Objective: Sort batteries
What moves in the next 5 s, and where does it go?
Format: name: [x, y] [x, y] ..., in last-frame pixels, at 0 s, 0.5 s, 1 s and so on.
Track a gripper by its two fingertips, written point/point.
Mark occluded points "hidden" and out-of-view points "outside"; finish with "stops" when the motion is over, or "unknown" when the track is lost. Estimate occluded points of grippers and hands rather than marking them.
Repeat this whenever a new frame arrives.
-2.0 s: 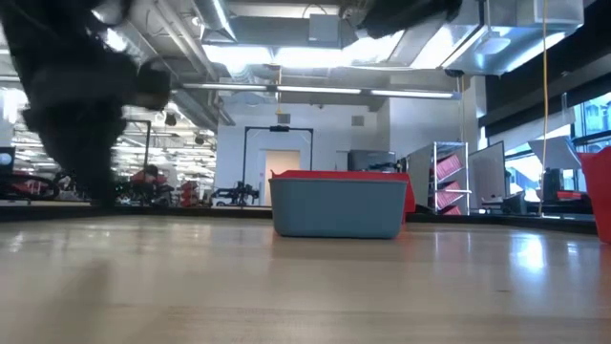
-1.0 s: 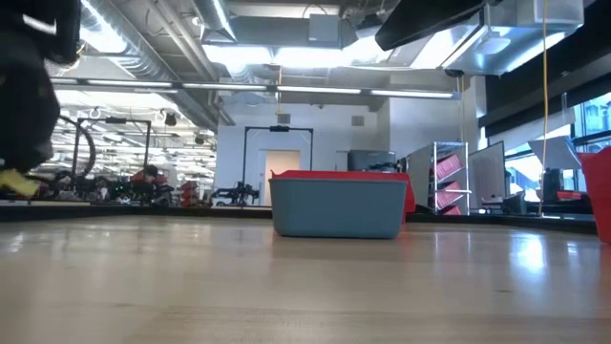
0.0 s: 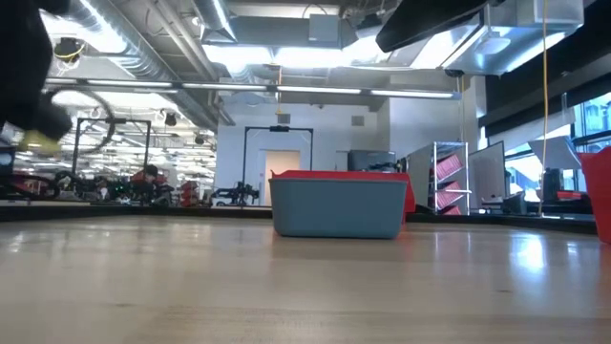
black and copper battery: hidden hidden hidden hidden [18, 225] [25, 221] [32, 218] [135, 138] [185, 106] [215, 111] [296, 125]
robot's left gripper: outside outside outside outside [40, 201]/[67, 198] [26, 239]/[33, 242] [16, 221]/[13, 222] [154, 119]/[151, 117] [169, 114]/[166, 111] [182, 113]/[180, 109] [91, 195]/[98, 195]
robot's right gripper: [381, 47]/[384, 51] [382, 48]/[384, 52] [385, 49]/[386, 55] [384, 48]/[386, 54] [385, 54]/[386, 60] [383, 57]/[385, 62] [298, 58]/[298, 69] [200, 89]/[210, 112] [196, 94]/[205, 112] [202, 107]/[204, 110] [338, 85]/[339, 86]

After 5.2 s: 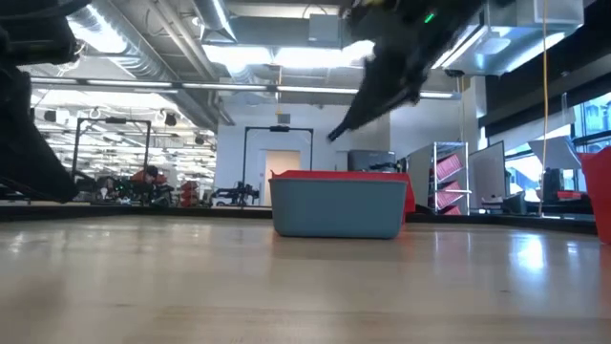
robot's left gripper: [77, 195]/[81, 194] [74, 196]/[78, 193] [73, 198]/[82, 191] outside outside outside outside outside outside outside outside
robot's right gripper: [351, 120]/[351, 120] [336, 193]/[337, 193] [330, 174]/[337, 179] outside/[283, 24] outside outside outside outside outside outside outside

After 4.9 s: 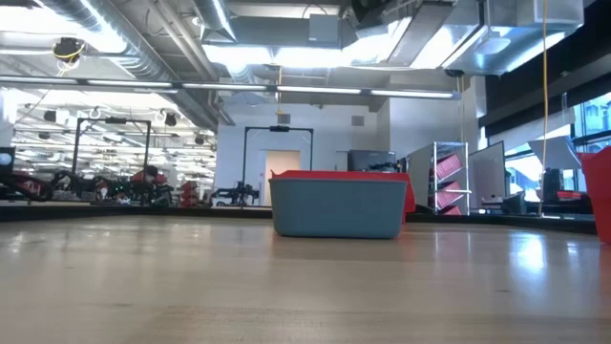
robot's left gripper: outside outside outside outside [86, 54]/[86, 53] outside outside outside outside outside outside
robot's right gripper: outside outside outside outside outside/[286, 34] outside/[283, 43] [290, 1]/[283, 43] outside/[283, 42] outside outside outside

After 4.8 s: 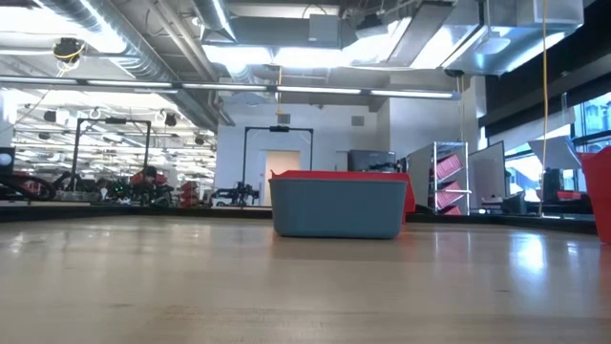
red plastic bin: [343, 197] [343, 197] [343, 197] [343, 197] [343, 197] [343, 197] [343, 197] [343, 197] [343, 197] [350, 197] [397, 188]
robot's left gripper: outside outside outside [122, 19]/outside [124, 21]/outside [135, 26]/[130, 7] [152, 67]/[150, 53] [155, 212]/[161, 219] [135, 201]/[143, 202] [126, 201]/[131, 201] [89, 200]/[91, 197]
robot's right gripper: outside outside outside outside outside outside [576, 8]/[572, 27] [378, 123]/[381, 124] [384, 179]/[382, 178] [392, 184]/[392, 184] [427, 176]/[428, 177]

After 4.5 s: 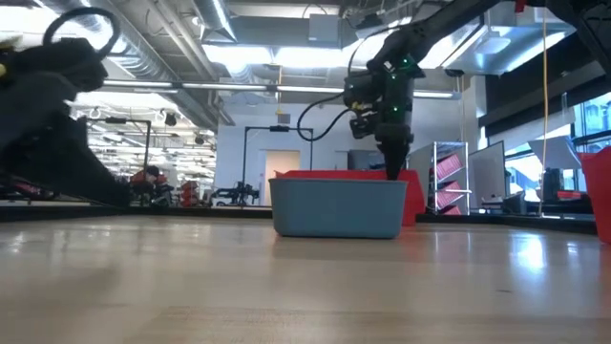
blue-grey plastic basket: [337, 207] [333, 207] [329, 207] [319, 207] [302, 207] [297, 206] stops
red plastic bin: [350, 197] [397, 188] [444, 180] [488, 172] [494, 176] [494, 183] [494, 183] [494, 183] [495, 182] [504, 182] [523, 182]
robot's left gripper: [126, 201]/[131, 201] [89, 200]/[91, 197] [82, 182]/[80, 175] [85, 179]/[82, 173] [88, 175]/[86, 169] stops
robot's right gripper: [392, 184]/[392, 184] [427, 176]/[428, 177] [470, 151]/[470, 151] [559, 122]/[560, 123] outside outside outside outside/[500, 25] [345, 75]/[345, 80] [374, 167]/[374, 167] [420, 164]/[420, 164]

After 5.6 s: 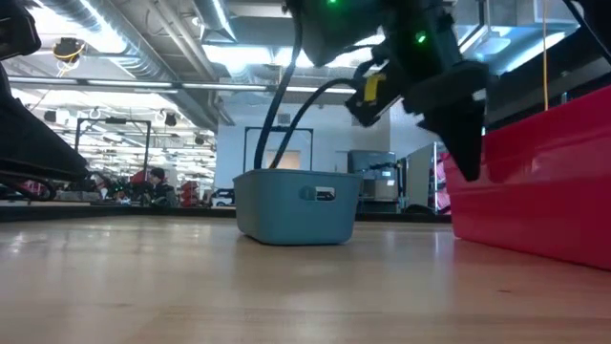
red plastic bin: [537, 183] [543, 185] [548, 186] [551, 187] [551, 187] [551, 187] [552, 187] [553, 187] [555, 187] stops
robot's left gripper: [89, 173]/[87, 165] [89, 173]/[87, 165] [90, 173]/[88, 165] [92, 173]/[90, 165] [98, 173]/[98, 166] [95, 173]/[95, 165] [94, 173]/[93, 165] [94, 172]/[93, 163] [94, 172]/[94, 163] [102, 173]/[103, 165] [103, 173]/[104, 165]
robot's right gripper: [474, 176]/[474, 176] [568, 165]/[567, 165] outside [428, 39]/[428, 39] [395, 127]/[395, 127] [446, 171]/[446, 171] [482, 169]/[482, 169] [508, 153]/[508, 154] [471, 97]/[471, 98] outside outside

